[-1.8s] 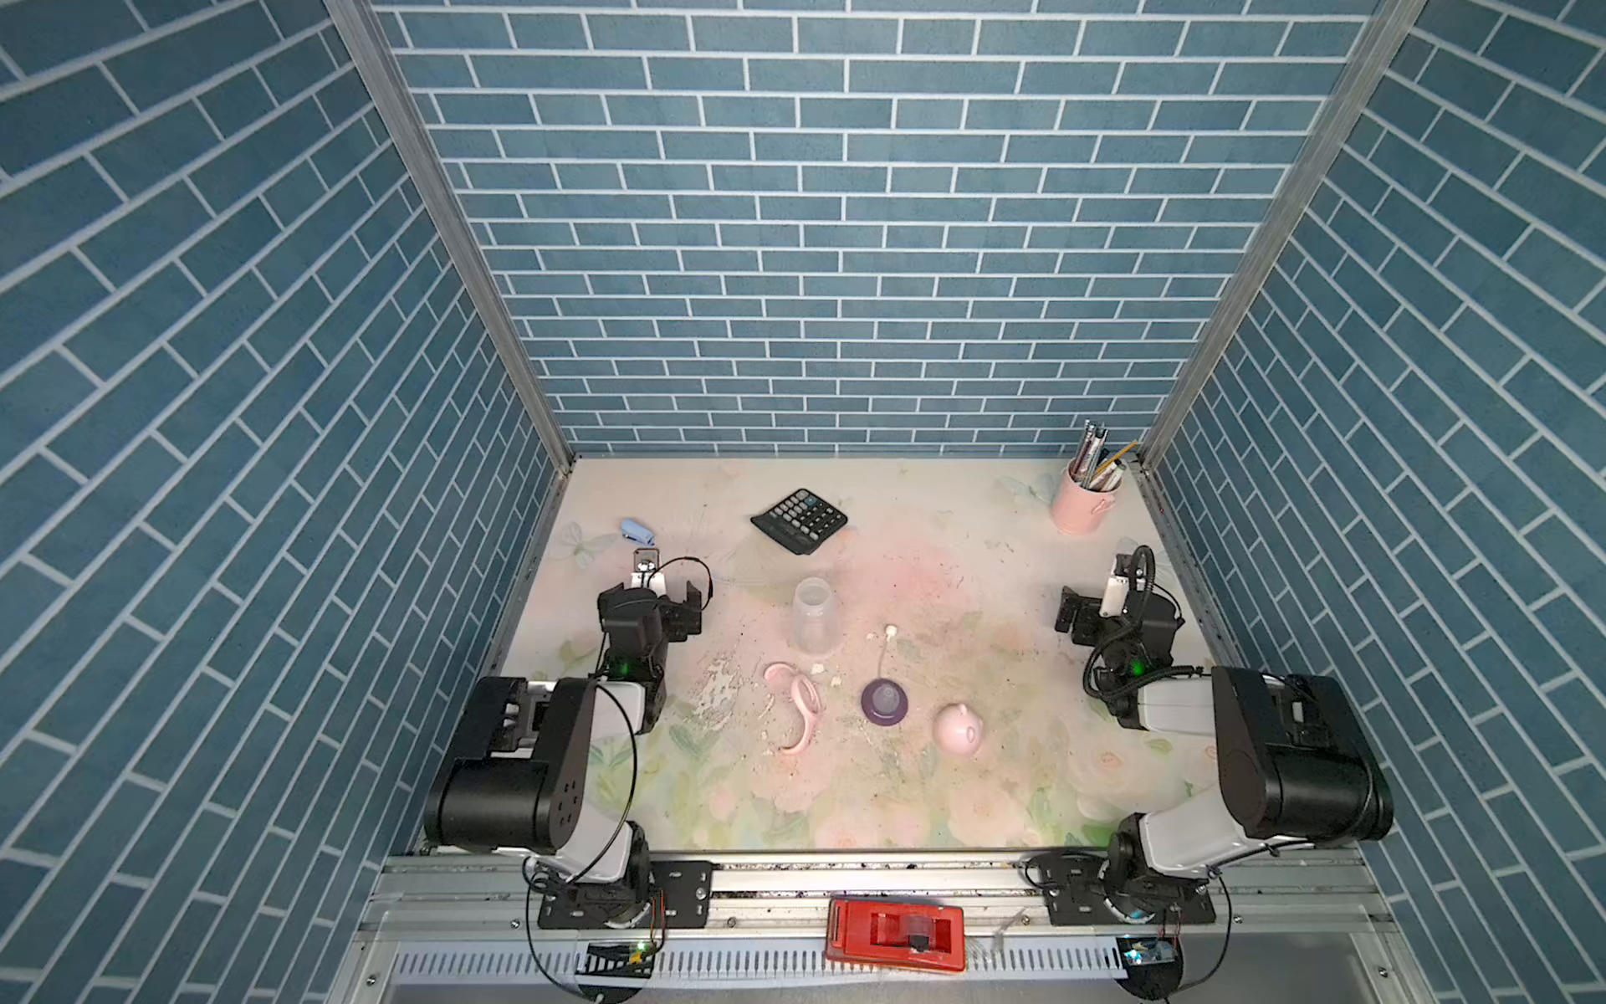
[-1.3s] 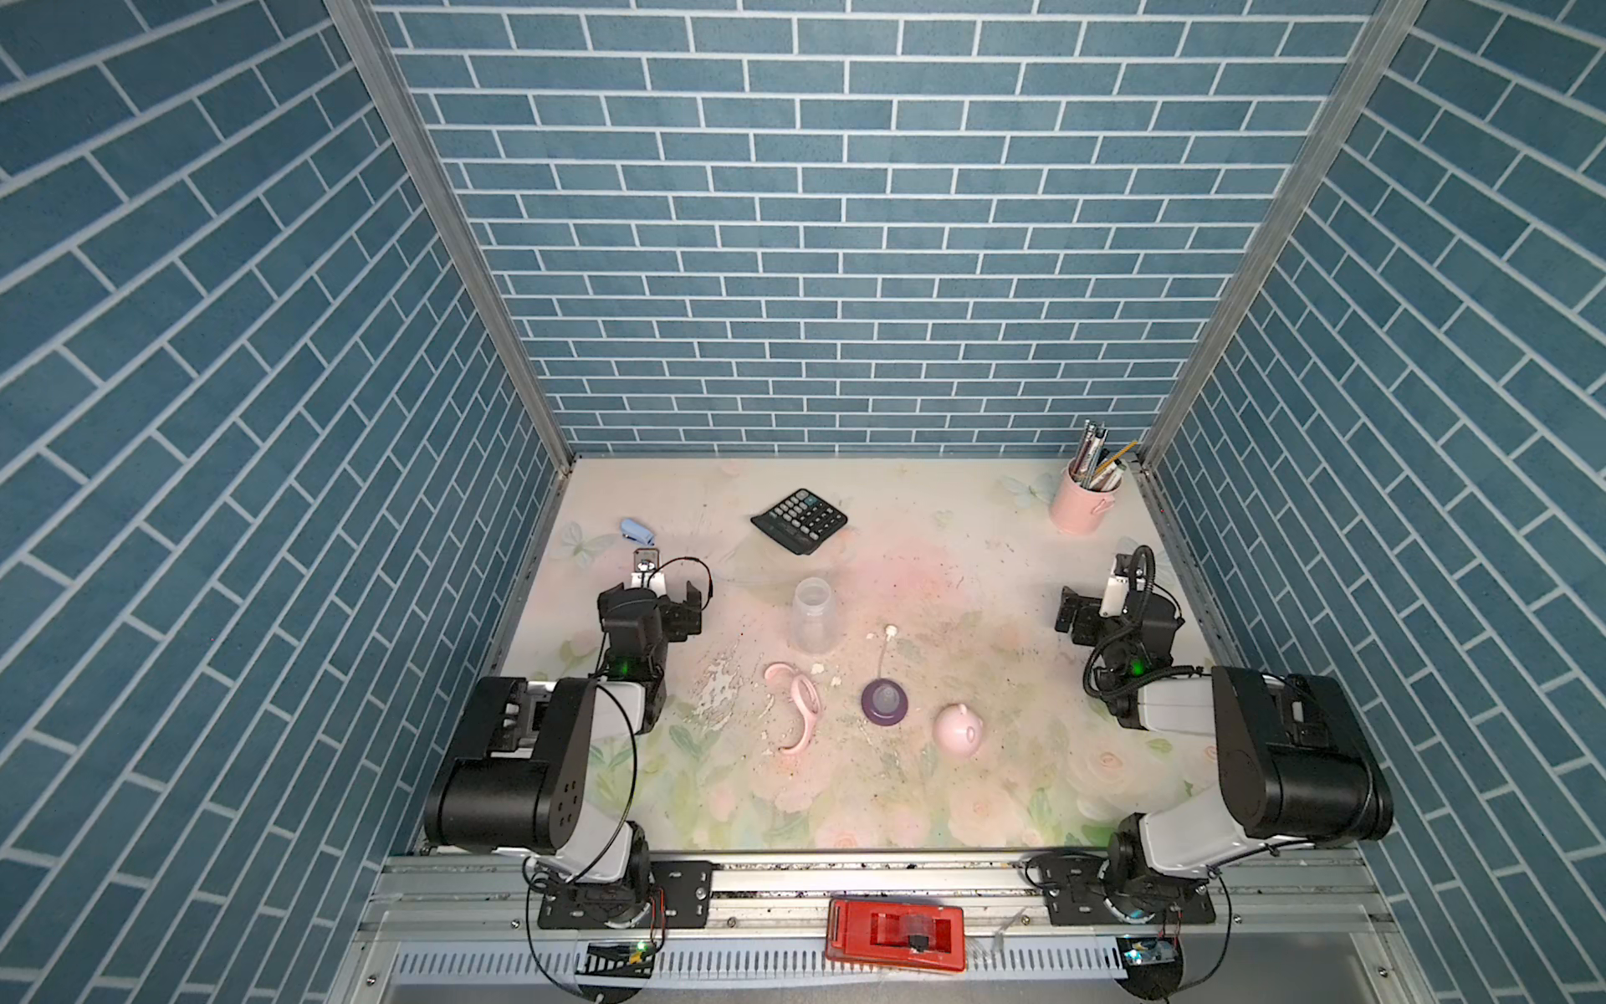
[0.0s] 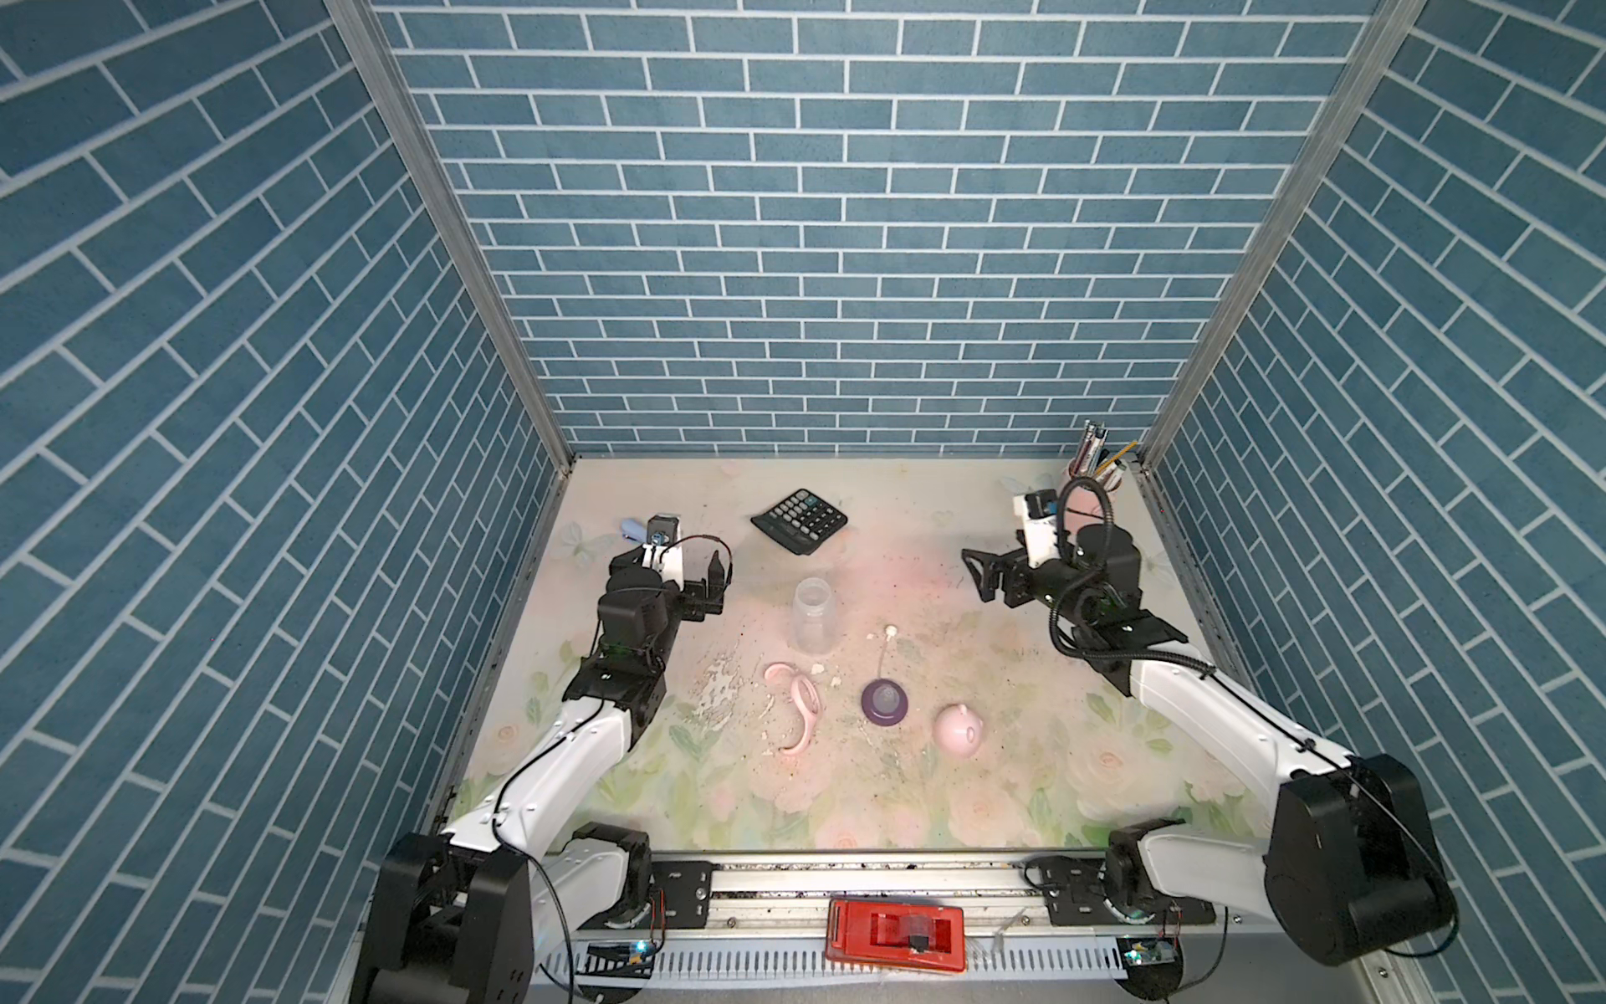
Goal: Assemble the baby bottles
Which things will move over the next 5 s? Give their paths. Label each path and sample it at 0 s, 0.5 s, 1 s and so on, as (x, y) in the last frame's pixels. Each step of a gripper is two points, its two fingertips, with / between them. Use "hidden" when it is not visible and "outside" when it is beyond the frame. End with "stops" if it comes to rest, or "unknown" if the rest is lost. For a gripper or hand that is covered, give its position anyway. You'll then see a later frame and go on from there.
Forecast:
clear baby bottle: (813, 612) (813, 612) (813, 612) (813, 612) (818, 601) (826, 581) (831, 566) (834, 558) stops
robot's left gripper: (647, 546)/(715, 554) (647, 582)/(714, 589) (646, 587)/(713, 594) (649, 591)/(715, 598) (651, 593)/(717, 601) (656, 593)/(721, 602) (745, 562)/(796, 600) (822, 563)/(846, 626) stops
robot's right gripper: (964, 553)/(1015, 535) (858, 610)/(894, 576) (815, 625)/(846, 584) (792, 625)/(821, 584) (792, 618)/(814, 587) (794, 613)/(814, 585) (844, 543)/(871, 520) (844, 552)/(862, 531) (823, 549)/(836, 526) stops

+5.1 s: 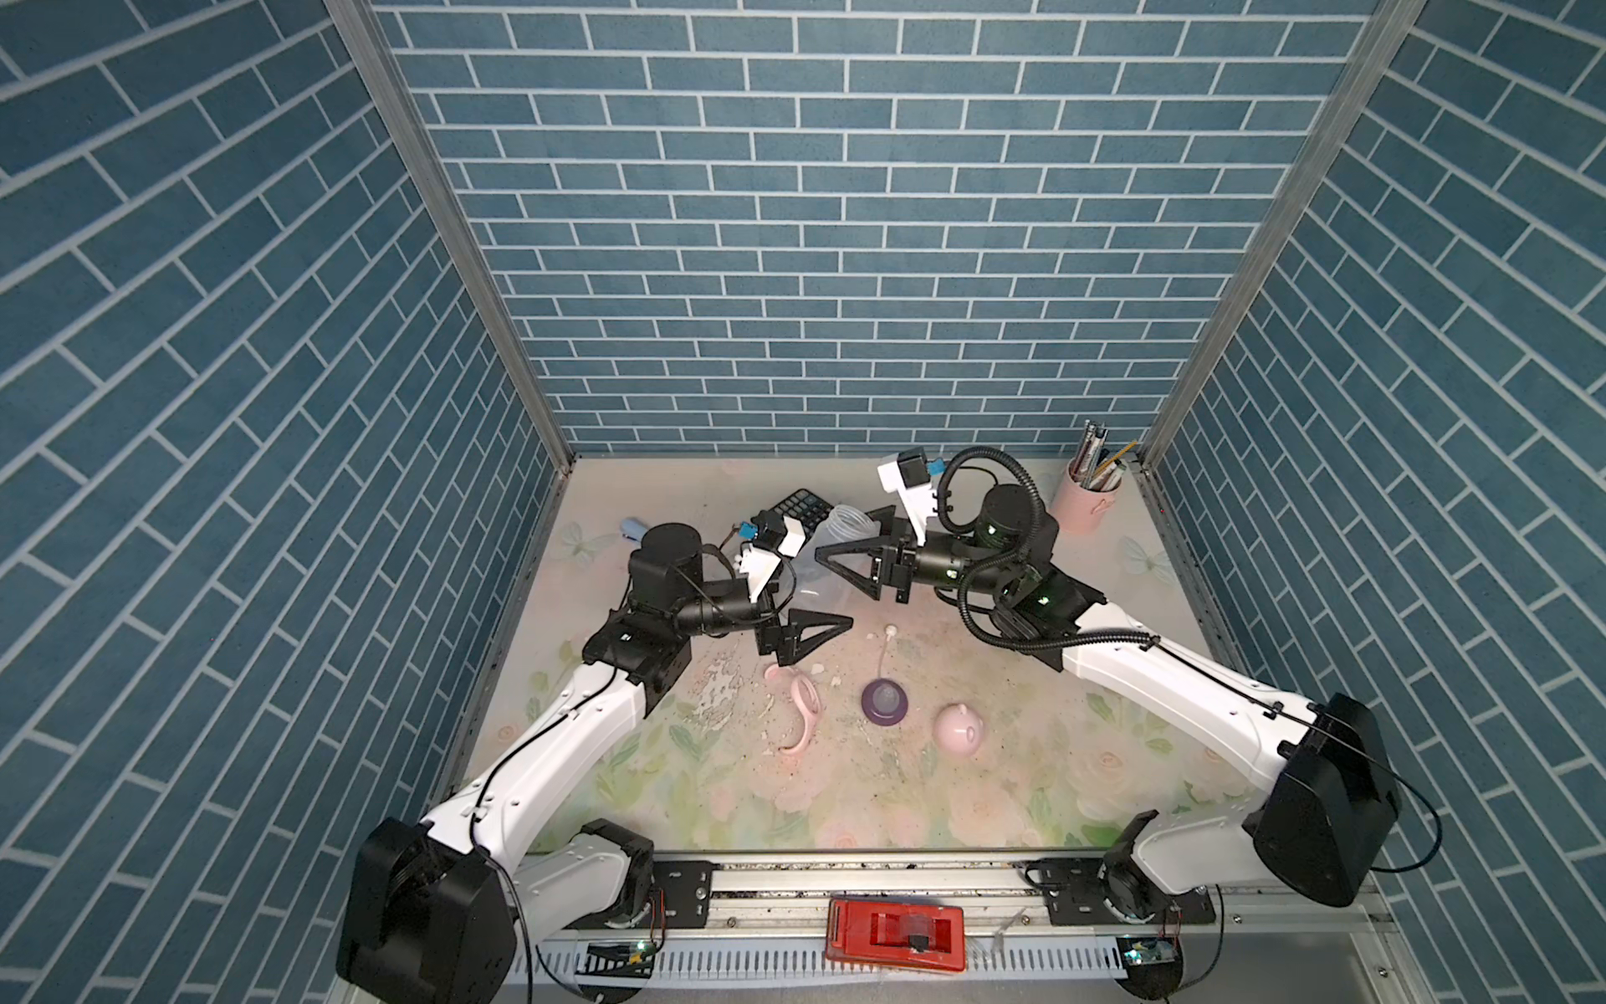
clear baby bottle: (833, 552) (831, 558) (802, 562) (733, 558) (702, 553) (697, 555) (693, 558) (690, 560) (701, 564) (752, 584) (791, 602)
pink handle ring: (795, 703) (795, 703) (795, 703) (795, 703) (795, 703) (795, 703) (795, 703) (802, 701) (826, 680) (863, 611) (888, 574)
robot's left gripper: (832, 568)/(851, 622) (831, 574)/(848, 618) (799, 573)/(830, 614) (706, 565)/(760, 590) (676, 569)/(734, 585) (670, 574)/(729, 590) (671, 574)/(730, 590) (667, 574)/(727, 591) (669, 576)/(729, 593) (743, 590)/(787, 625) (797, 612)/(820, 660)
robot's right gripper: (816, 554)/(825, 531) (814, 557)/(822, 534) (844, 601)/(864, 559) (836, 671)/(868, 638) (802, 736)/(844, 717) (788, 731)/(822, 727) (789, 733)/(814, 733) (814, 737)/(828, 738) (853, 728)/(859, 727) (895, 629)/(901, 627) (907, 575)/(912, 570)

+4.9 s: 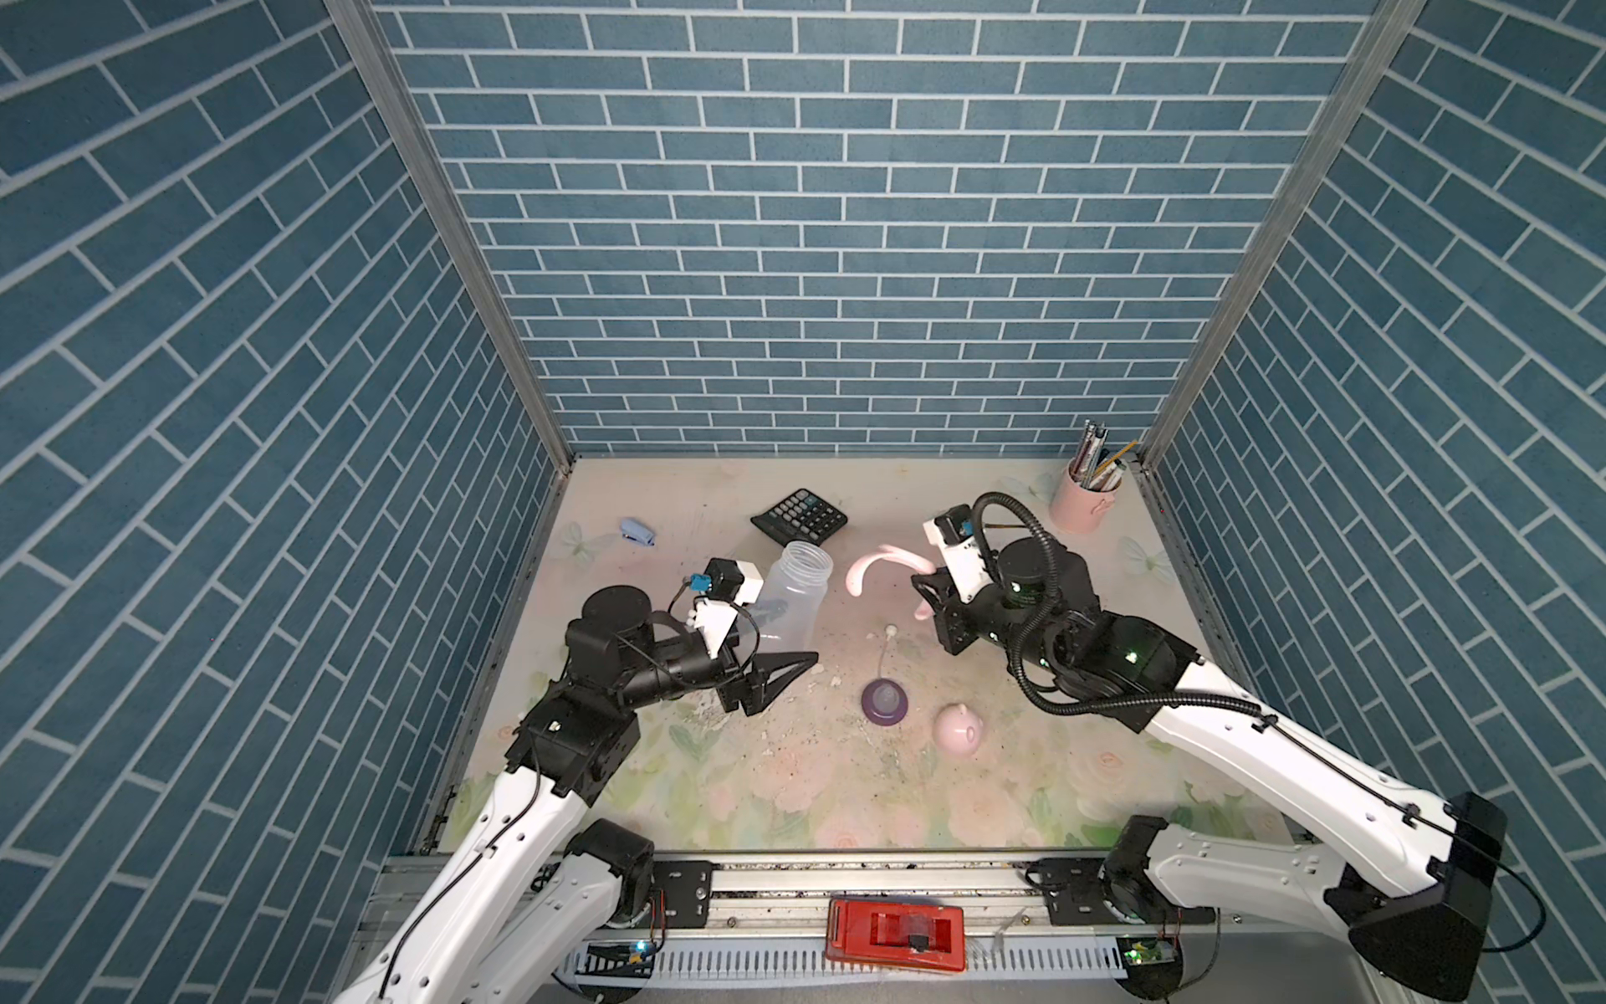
clear baby bottle: (788, 600) (805, 608) (816, 612) (823, 612) (825, 600) (823, 591) (819, 583) (788, 579) (749, 578) stops
pink handle ring: (891, 575) (874, 571) (858, 579) (844, 586) (837, 579) (831, 571) (825, 563) (794, 558) (756, 558) stops
robot's left gripper: (787, 607)/(815, 654) (821, 622)/(831, 670) (840, 632)/(842, 680) (842, 623)/(845, 671) (846, 610)/(847, 660) (845, 607)/(848, 658) (841, 604)/(847, 659) (791, 556)/(827, 603) (733, 570)/(782, 608) stops
robot's right gripper: (914, 580)/(919, 576) (879, 558)/(883, 552) (850, 557)/(853, 550) (841, 566)/(845, 559) (839, 558)/(843, 551) (838, 559)/(844, 550) (840, 585)/(869, 539) (875, 647)/(914, 586) (892, 699)/(935, 654) (875, 713)/(921, 682) (866, 712)/(911, 689)

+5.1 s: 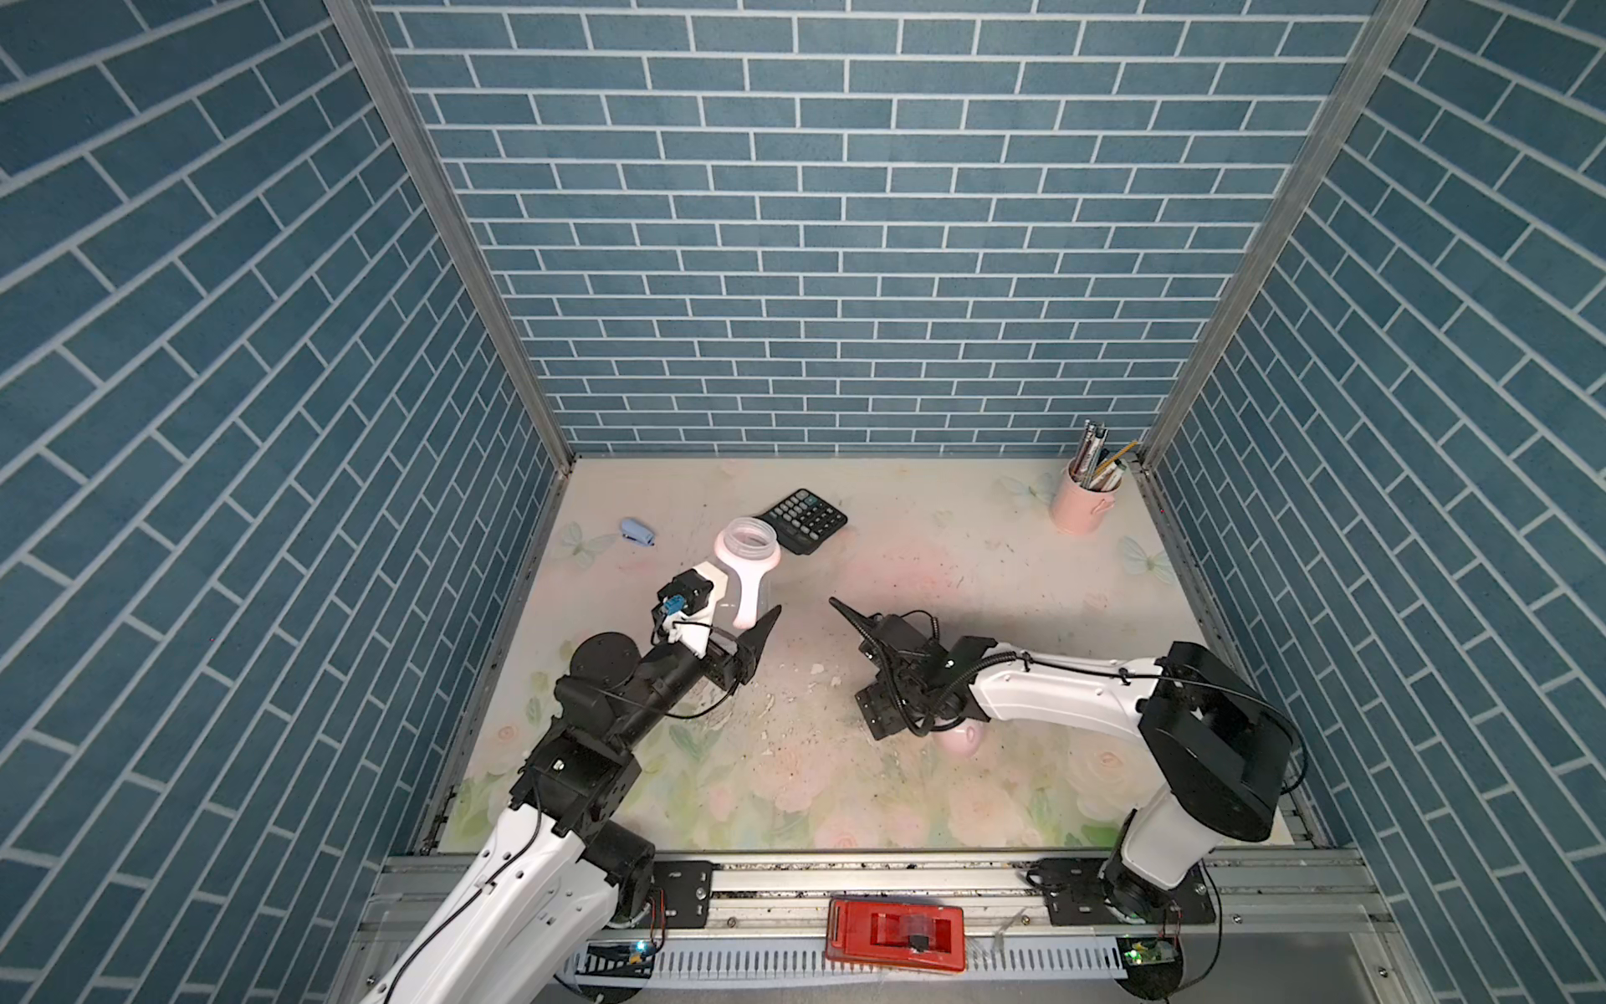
clear baby bottle: (738, 580) (740, 582) (740, 585) (742, 585) (756, 609) (777, 634) (792, 639) (806, 640) (814, 644) stops
pink handle ring: (745, 560) (748, 562) (748, 564) (752, 565) (766, 591) (787, 617) (803, 622) (818, 624) (827, 629) stops
purple nipple collar with straw: hidden hidden hidden hidden (893, 635) (900, 591) (898, 565) (895, 542) (885, 531) (867, 536) (861, 539)
robot's left gripper: (728, 571)/(779, 608) (729, 574)/(779, 610) (729, 576)/(779, 612) (731, 576)/(780, 612) (749, 595)/(793, 635) (773, 614)/(810, 660) (789, 623)/(820, 674) (810, 618)/(835, 670) (819, 624)/(841, 678) stops
robot's right gripper: (864, 715)/(908, 691) (863, 721)/(905, 699) (866, 716)/(904, 697) (872, 704)/(911, 685) (877, 654)/(918, 635) (886, 616)/(927, 591) (907, 558)/(948, 525) (886, 562)/(923, 526) (869, 555)/(905, 519) (849, 566)/(883, 529) (846, 567)/(880, 530)

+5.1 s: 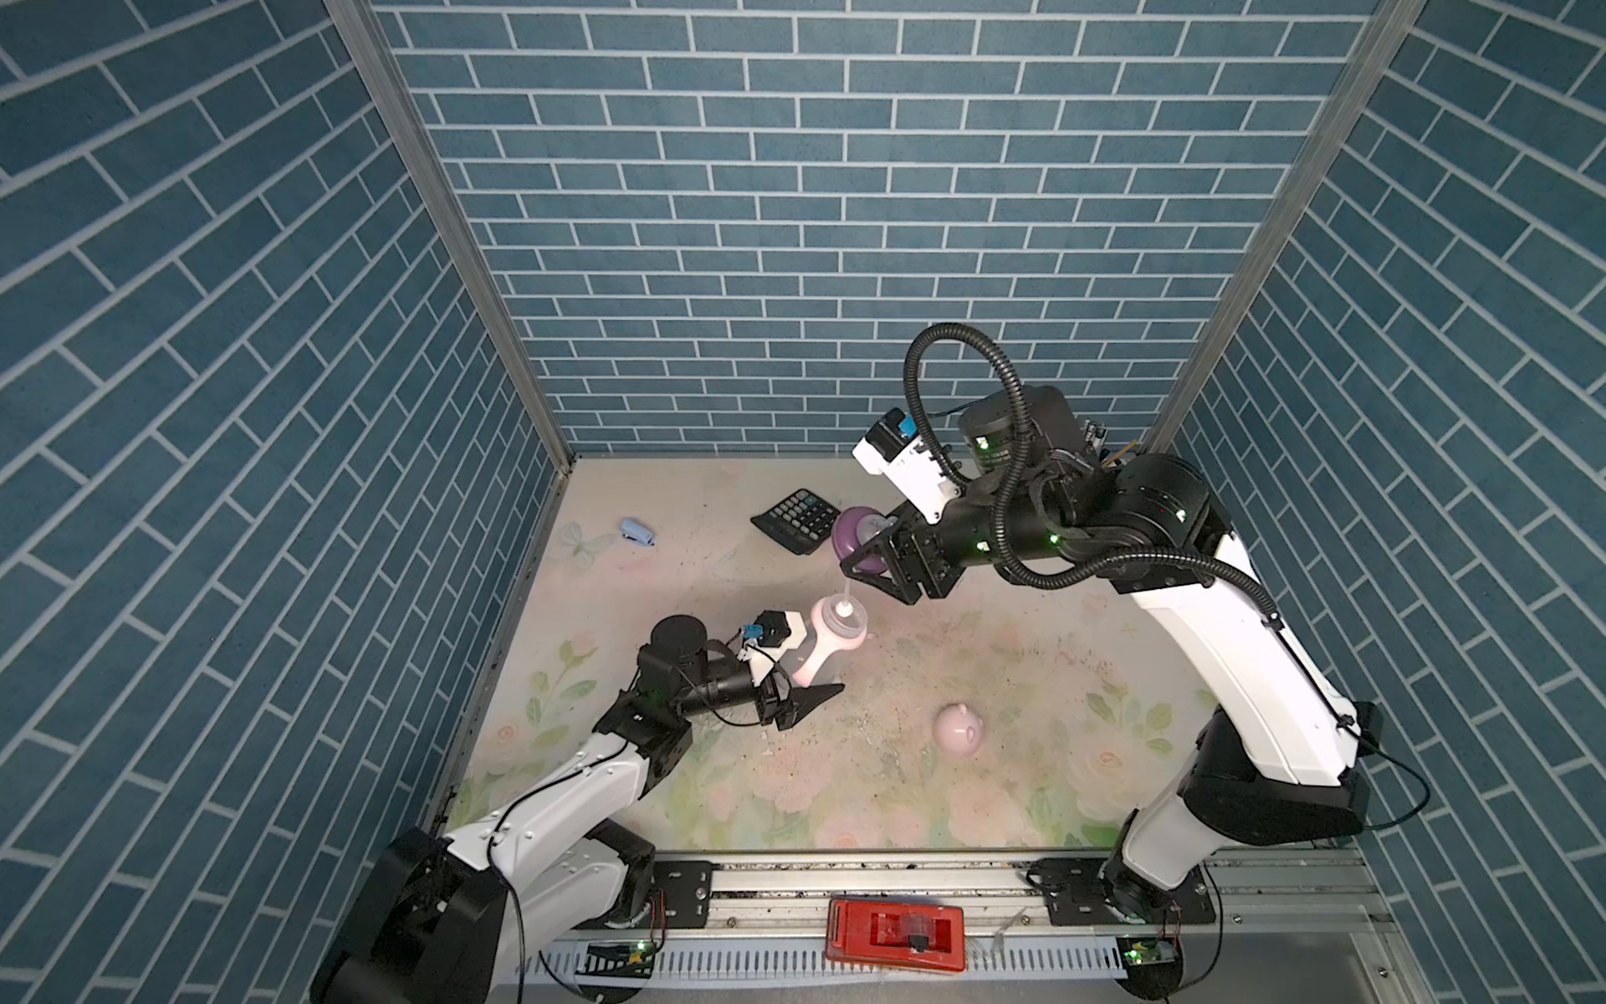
clear baby bottle: (818, 650) (816, 650) (818, 653) (820, 653) (821, 657) (820, 659) (805, 641) (788, 617) (784, 603) (793, 605) (813, 622)
pink handle ring: (833, 635) (828, 638) (831, 640) (835, 640) (835, 642) (833, 644) (825, 634) (814, 616) (810, 601) (821, 597) (838, 612)
purple nipple collar with straw: (861, 540) (851, 590) (863, 612) (859, 612) (856, 615) (855, 622) (850, 615) (836, 601) (834, 587) (848, 580) (863, 590)
robot's left gripper: (823, 632)/(842, 686) (822, 626)/(841, 684) (832, 626)/(848, 688) (834, 627)/(849, 690) (834, 631)/(849, 693) (832, 634)/(847, 696) (805, 618)/(831, 677) (775, 597)/(804, 652) (746, 577)/(774, 622) (774, 578)/(809, 624) (807, 590)/(840, 647)
robot's right gripper: (844, 568)/(878, 531) (838, 617)/(866, 581) (858, 640)/(885, 604) (851, 639)/(878, 604) (845, 645)/(871, 609) (846, 648)/(871, 613) (834, 636)/(863, 610) (822, 614)/(852, 609) (804, 577)/(828, 602) (828, 570)/(861, 591) (900, 627)/(934, 585)

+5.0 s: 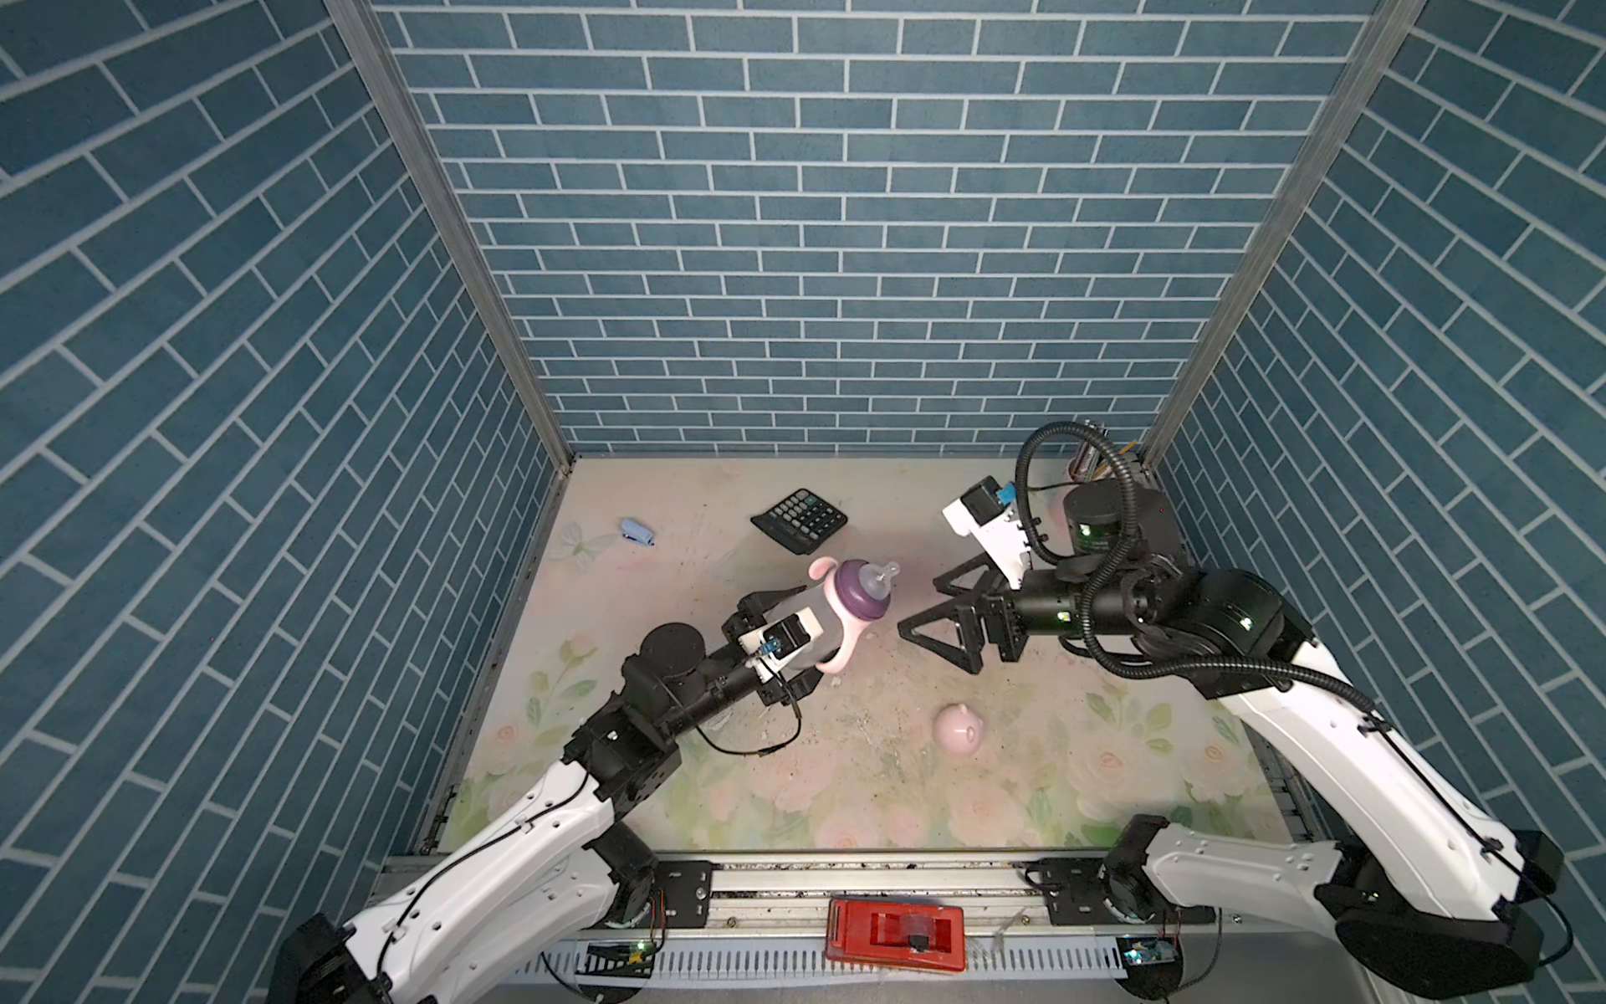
clear baby bottle: (813, 622) (831, 661) (833, 670) (833, 666) (821, 653) (793, 621) (777, 590) (782, 586) (797, 607) (822, 640) (836, 668)
pink handle ring: (838, 612) (854, 652) (856, 661) (855, 656) (842, 644) (814, 611) (799, 577) (799, 572) (824, 597) (844, 632) (856, 658)
purple nipple collar with straw: (863, 590) (882, 625) (886, 636) (885, 631) (873, 620) (844, 592) (823, 565) (827, 561) (848, 582) (879, 612) (891, 638)
robot's left gripper: (807, 590)/(840, 647) (852, 637)/(859, 706) (858, 653)/(858, 722) (859, 647)/(860, 716) (842, 628)/(854, 696) (784, 584)/(818, 640) (757, 561)/(798, 607) (746, 562)/(776, 603) (771, 579)/(806, 628) (826, 614)/(847, 682) (842, 641)/(853, 711)
robot's right gripper: (900, 627)/(934, 585) (902, 655)/(909, 589) (885, 671)/(886, 612) (883, 675)/(885, 618) (868, 657)/(878, 609) (820, 598)/(845, 577) (802, 565)/(833, 559) (806, 549)/(837, 564) (847, 556)/(884, 550) (895, 646)/(901, 588) (892, 661)/(888, 603)

